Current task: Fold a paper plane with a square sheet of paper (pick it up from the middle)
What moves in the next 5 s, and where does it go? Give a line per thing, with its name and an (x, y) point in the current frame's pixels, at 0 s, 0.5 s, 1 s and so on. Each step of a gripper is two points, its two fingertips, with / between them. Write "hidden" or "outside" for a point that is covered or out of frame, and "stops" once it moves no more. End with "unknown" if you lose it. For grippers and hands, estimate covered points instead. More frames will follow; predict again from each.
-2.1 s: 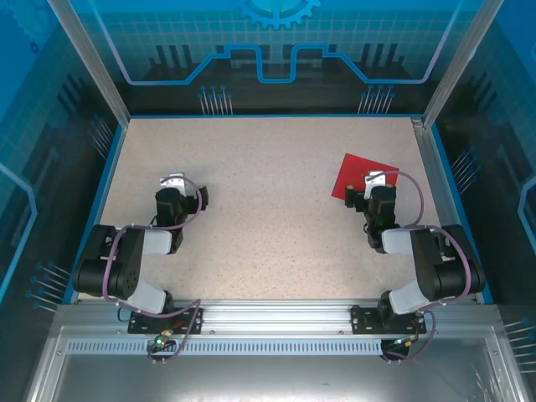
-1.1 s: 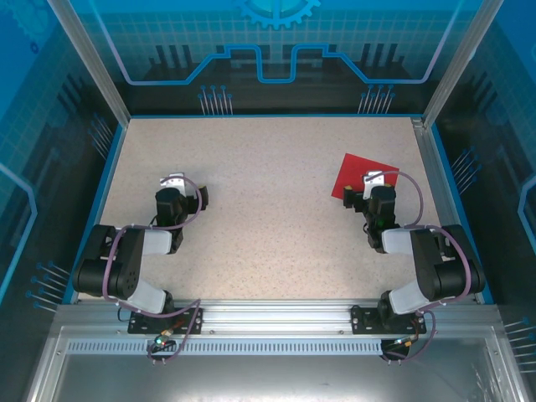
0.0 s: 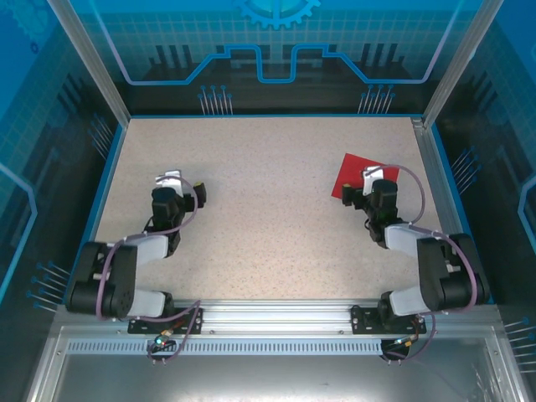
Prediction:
red square paper sheet: (366, 183) (366, 183) (366, 183) (351, 185) (333, 191) (315, 199) (299, 206) stops
robot's left gripper: (168, 187)/(197, 184) (167, 175)/(192, 163) (197, 188)/(216, 176) (196, 188)/(215, 176) (203, 188)/(219, 175) (225, 198)/(242, 187) (227, 201)/(244, 192) (231, 201)/(248, 191) (237, 205)/(255, 195) stops
robot's right gripper: (348, 186)/(377, 183) (345, 178)/(371, 183) (336, 170)/(356, 180) (318, 181)/(337, 189) (265, 211)/(286, 215) (299, 187)/(319, 193) (300, 201)/(321, 208) (290, 200)/(318, 202) (285, 206)/(313, 204) (282, 208)/(310, 207) (282, 209)/(309, 208)

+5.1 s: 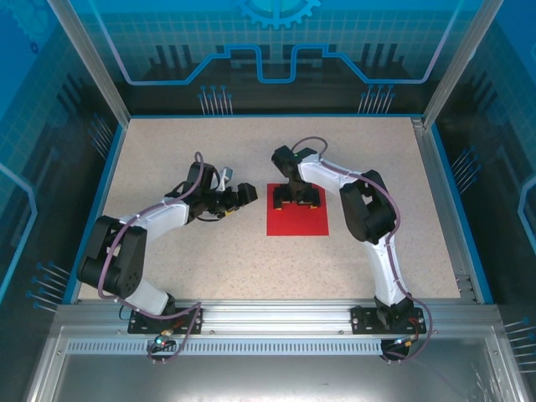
red square paper sheet: (297, 209) (297, 209) (297, 209) (287, 206) (268, 203) (274, 210) (278, 210) stops
robot's left gripper: (239, 207)/(257, 197) (239, 207)/(257, 197) (239, 207)/(257, 197) (233, 205)/(253, 194) (235, 203)/(250, 190) (246, 212)/(261, 200) (258, 211)/(269, 203) (265, 212)/(273, 206) (269, 212)/(270, 211) (270, 206)/(270, 205) (268, 211)/(268, 210)
robot's right gripper: (282, 209)/(309, 208) (283, 209)/(308, 208) (288, 207)/(303, 207) (279, 202)/(287, 203) (268, 202)/(276, 205) (278, 205)/(294, 211) (282, 208)/(298, 216) (282, 207)/(297, 215) (283, 207)/(297, 215) (282, 206)/(294, 213) (283, 203)/(295, 209)

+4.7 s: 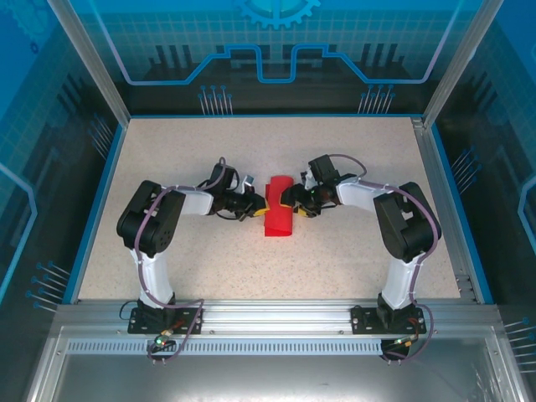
robot's left gripper: (268, 209)/(269, 209) (268, 210)/(268, 210) (262, 216)/(267, 211) (250, 207)/(259, 201) (250, 208)/(258, 202) (250, 208)/(258, 202) (249, 208)/(257, 203) (250, 209)/(256, 205) (254, 208)/(259, 205) (254, 210)/(258, 207) (259, 207)/(260, 207)

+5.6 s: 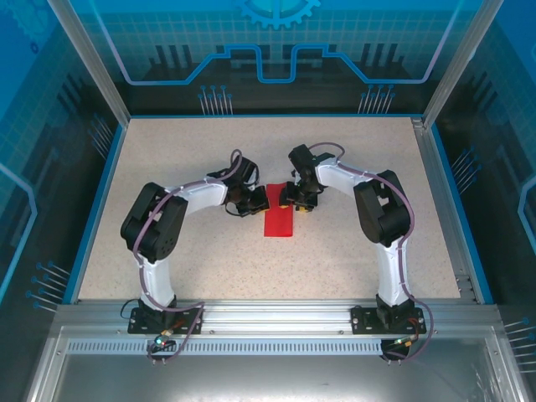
robot's right gripper: (285, 208)/(298, 211) (284, 208)/(298, 211) (282, 206)/(298, 209) (290, 196)/(293, 197) (283, 205)/(284, 206) (289, 211)/(291, 212) (283, 208)/(285, 209) (286, 218)/(288, 219) (286, 219)/(288, 220) (286, 226)/(289, 226) (287, 230)/(289, 231)

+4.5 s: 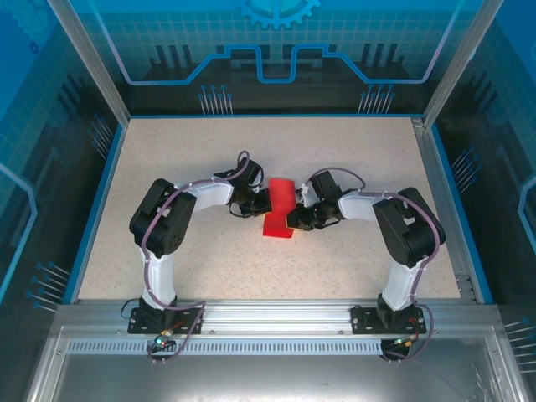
robot's right gripper: (286, 226)/(289, 226) (287, 230)/(289, 231) (285, 229)/(287, 229) (284, 235)/(286, 236) (286, 234)/(289, 234) (290, 224)/(292, 224) (287, 205)/(290, 206) (288, 206)/(291, 207) (290, 201)/(292, 202) (290, 197)/(292, 198) (289, 194)/(292, 194)

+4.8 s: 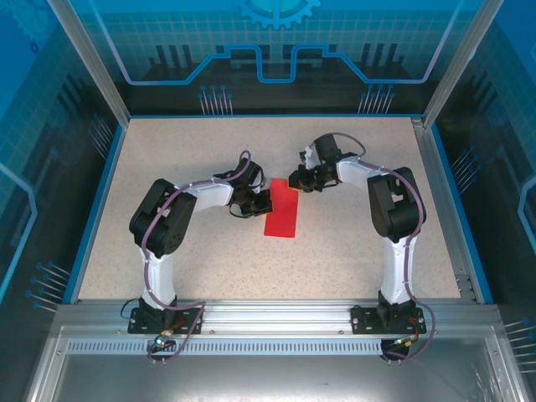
robot's right gripper: (288, 187)/(290, 188) (290, 192)/(293, 193) (290, 183)/(293, 184) (292, 184)/(294, 185) (292, 183)/(294, 184) (294, 186)/(297, 187) (288, 201)/(290, 202) (286, 239)/(288, 240) (288, 210)/(291, 211) (289, 195)/(292, 196) (290, 187)/(293, 188)

